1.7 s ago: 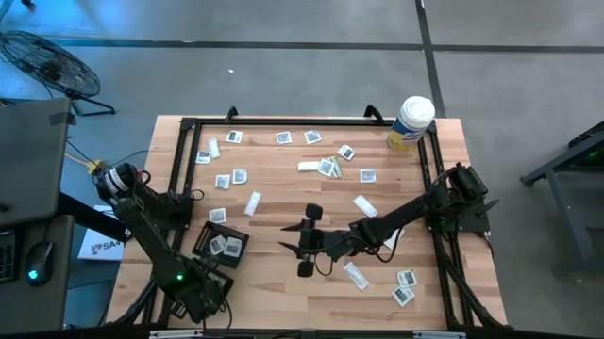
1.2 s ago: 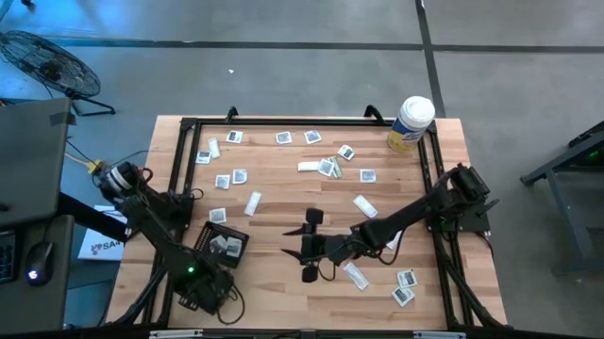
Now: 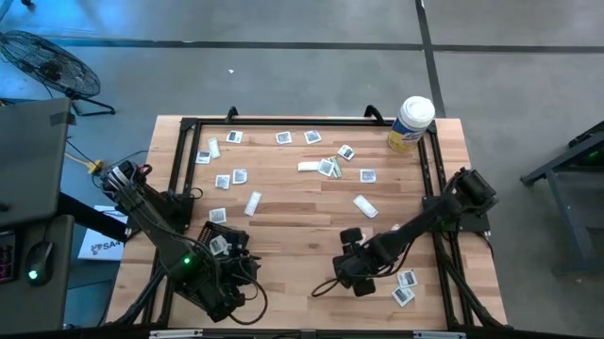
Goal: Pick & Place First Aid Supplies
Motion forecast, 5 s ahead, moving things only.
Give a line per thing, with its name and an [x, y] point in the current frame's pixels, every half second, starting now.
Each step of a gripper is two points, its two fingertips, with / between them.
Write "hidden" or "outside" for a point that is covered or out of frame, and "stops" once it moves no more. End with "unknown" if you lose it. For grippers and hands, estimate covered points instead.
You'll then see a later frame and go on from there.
white wrapped bandage: hidden hidden hidden hidden hidden [336, 261] [335, 258] [333, 255] [319, 255] [304, 262] [296, 263]
robot's left gripper: [261, 258]/[261, 264] [261, 258]/[261, 264] [267, 265]/[267, 271] [285, 266]/[284, 272] [286, 256]/[286, 262] [285, 259]/[284, 265] [285, 259]/[285, 265] [289, 253]/[288, 259] [299, 255]/[295, 265] [303, 260]/[297, 272] [302, 261]/[301, 262]
robot's right gripper: [348, 268]/[345, 258] [347, 266]/[345, 258] [338, 255]/[338, 254] [325, 245]/[325, 245] [330, 251]/[329, 247] [341, 273]/[339, 266] [341, 270]/[340, 265] [337, 266]/[337, 266] [318, 268]/[318, 268] [304, 276]/[304, 276] [298, 267]/[298, 266]

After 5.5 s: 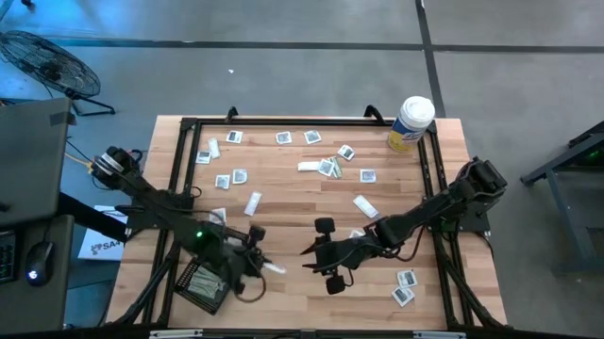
white wrapped bandage: [273, 267] [263, 290] [263, 290] [263, 290] [263, 290] hidden hidden hidden hidden hidden hidden
robot's left gripper: [271, 264]/[271, 264] [229, 284]/[229, 284] [254, 278]/[251, 286] [262, 272]/[259, 280] [259, 273]/[256, 282] [255, 273]/[255, 274] [257, 280]/[257, 280] [198, 282]/[198, 282] [200, 268]/[200, 268] [198, 267]/[197, 273] [249, 255]/[250, 261]
robot's right gripper: [302, 265]/[301, 255] [302, 261]/[300, 249] [302, 261]/[300, 248] [303, 260]/[302, 248] [304, 260]/[303, 248] [304, 260]/[303, 248] [304, 260]/[303, 249] [304, 260]/[303, 249] [304, 260]/[303, 248] [304, 259]/[303, 246] [344, 248]/[345, 238]

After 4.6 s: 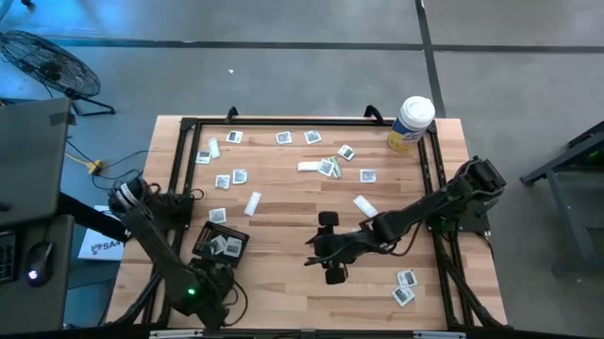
white wrapped bandage: [363, 241] hidden hidden hidden hidden hidden hidden [309, 263] [307, 263] [291, 260] [264, 255]
robot's left gripper: [210, 267]/[210, 273] [253, 251]/[254, 257] [266, 225]/[268, 230] [270, 222]/[272, 227] [270, 223]/[271, 228] [270, 223]/[272, 228] [265, 233]/[266, 238] [292, 245]/[293, 251] [310, 255]/[307, 269] [310, 267]/[310, 268] [278, 264]/[278, 264]
robot's right gripper: [308, 257]/[306, 244] [346, 249]/[348, 240] [350, 245]/[353, 239] [351, 245]/[353, 241] [351, 245]/[352, 242] [351, 245]/[352, 242] [348, 244]/[348, 244] [320, 267]/[320, 267] [310, 274]/[310, 274] [308, 271]/[308, 271] [309, 275]/[307, 269]

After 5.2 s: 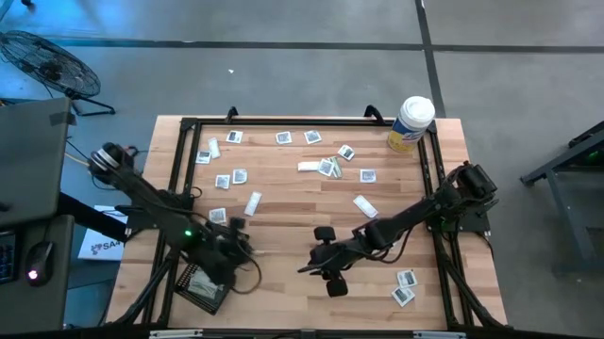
white wrapped bandage: [254, 252] hidden hidden hidden hidden [204, 283] stops
white wrapped bandage: [365, 206] [365, 206] [365, 206] [365, 206] [365, 206] hidden hidden hidden hidden hidden [323, 254]
robot's left gripper: [252, 250]/[252, 250] [221, 243]/[221, 243] [218, 238]/[218, 239] [219, 243]/[219, 244] [258, 244]/[258, 245] [262, 238]/[262, 239] [264, 235]/[265, 237] [265, 235]/[265, 237] [266, 234]/[266, 235] [283, 236]/[283, 241] [305, 243]/[302, 258]
robot's right gripper: [310, 273]/[308, 265] [312, 271]/[310, 262] [312, 270]/[310, 261] [325, 257]/[325, 249] [360, 219]/[365, 213] [370, 219]/[373, 216] [367, 215]/[371, 212] [369, 217]/[373, 214] [371, 216]/[372, 215] [352, 227]/[352, 226] [332, 259]/[332, 259]

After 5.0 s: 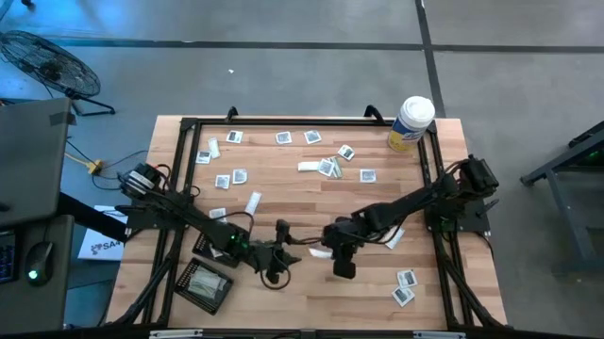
white wrapped bandage: [323, 254] [319, 259] [315, 257] hidden hidden hidden hidden hidden [208, 279] stops
robot's left gripper: [305, 243]/[302, 258] [310, 257]/[307, 266] [308, 259]/[307, 259] [263, 274]/[263, 274] [216, 295]/[216, 295] [208, 280]/[208, 280] [206, 273]/[207, 275] [193, 267]/[197, 278] [195, 262]/[199, 273] stops
robot's right gripper: [332, 259]/[332, 259] [325, 262]/[325, 262] [323, 260]/[323, 259] [314, 258]/[314, 249] [305, 230]/[308, 219] [305, 232]/[307, 222] [305, 232]/[307, 222] [304, 227]/[307, 217] stops

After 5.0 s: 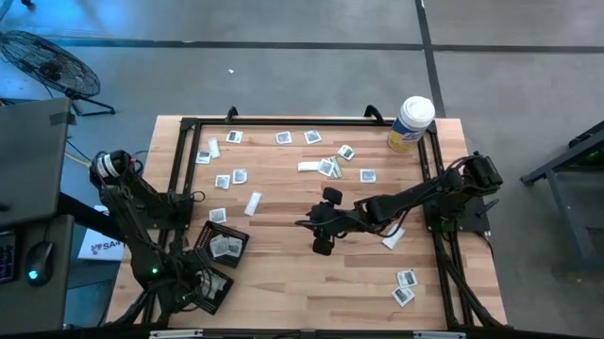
green-white wrapped bandage: [335, 167] [335, 167] [335, 167] hidden hidden hidden hidden hidden hidden [316, 259] hidden
robot's left gripper: [198, 264]/[201, 275] [201, 267]/[203, 278] [236, 247]/[239, 260] [249, 226]/[254, 238] [251, 225]/[256, 237] [262, 233]/[266, 245] [284, 227]/[287, 239] [308, 242]/[308, 254] [314, 255]/[314, 262] [311, 259]/[311, 260] [249, 284]/[249, 284]
robot's right gripper: [304, 226]/[306, 216] [304, 224]/[306, 214] [324, 183]/[328, 177] [337, 180]/[337, 173] [340, 178]/[340, 172] [342, 174]/[342, 174] [345, 205]/[345, 205] [323, 256]/[323, 256] [319, 265]/[319, 265] [317, 267]/[316, 265] [312, 270]/[308, 258]

